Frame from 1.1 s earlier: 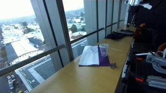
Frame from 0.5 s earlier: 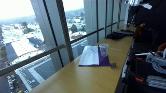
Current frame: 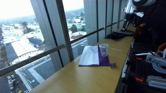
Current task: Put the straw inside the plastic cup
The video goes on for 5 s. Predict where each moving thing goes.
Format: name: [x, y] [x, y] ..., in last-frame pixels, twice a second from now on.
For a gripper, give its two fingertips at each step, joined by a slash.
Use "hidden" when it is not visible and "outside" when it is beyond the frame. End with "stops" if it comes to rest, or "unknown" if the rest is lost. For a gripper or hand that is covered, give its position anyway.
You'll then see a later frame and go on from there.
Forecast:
clear plastic straw: [115, 49] [115, 49] [115, 49] [115, 49] [115, 49] [115, 49] [117, 48] [120, 44] [122, 35] [121, 31] [117, 35]
gripper: [125, 30]/[123, 32] [119, 37]/[117, 40] [118, 42]/[114, 45] [116, 45]/[113, 48] [115, 48]/[113, 49] [114, 49]/[114, 49] [115, 49]/[115, 49] [118, 44]/[118, 44] [121, 32]/[121, 32] [120, 32]/[120, 32] [115, 37]/[115, 36]

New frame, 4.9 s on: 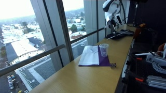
clear plastic straw: [117, 35] [115, 37] [113, 39] [113, 39] [113, 39] [112, 39] [111, 40] [109, 41] [107, 44] [104, 46] [103, 47]
gripper: [116, 36]/[116, 36] [113, 39]/[112, 38] [112, 41]/[112, 41] [112, 40]/[112, 40] [111, 41]/[111, 41] [111, 41]/[111, 41] [110, 41]/[110, 41] [108, 42]/[108, 42] [109, 42]/[106, 40] [110, 42]/[104, 37] [115, 32]/[110, 29]

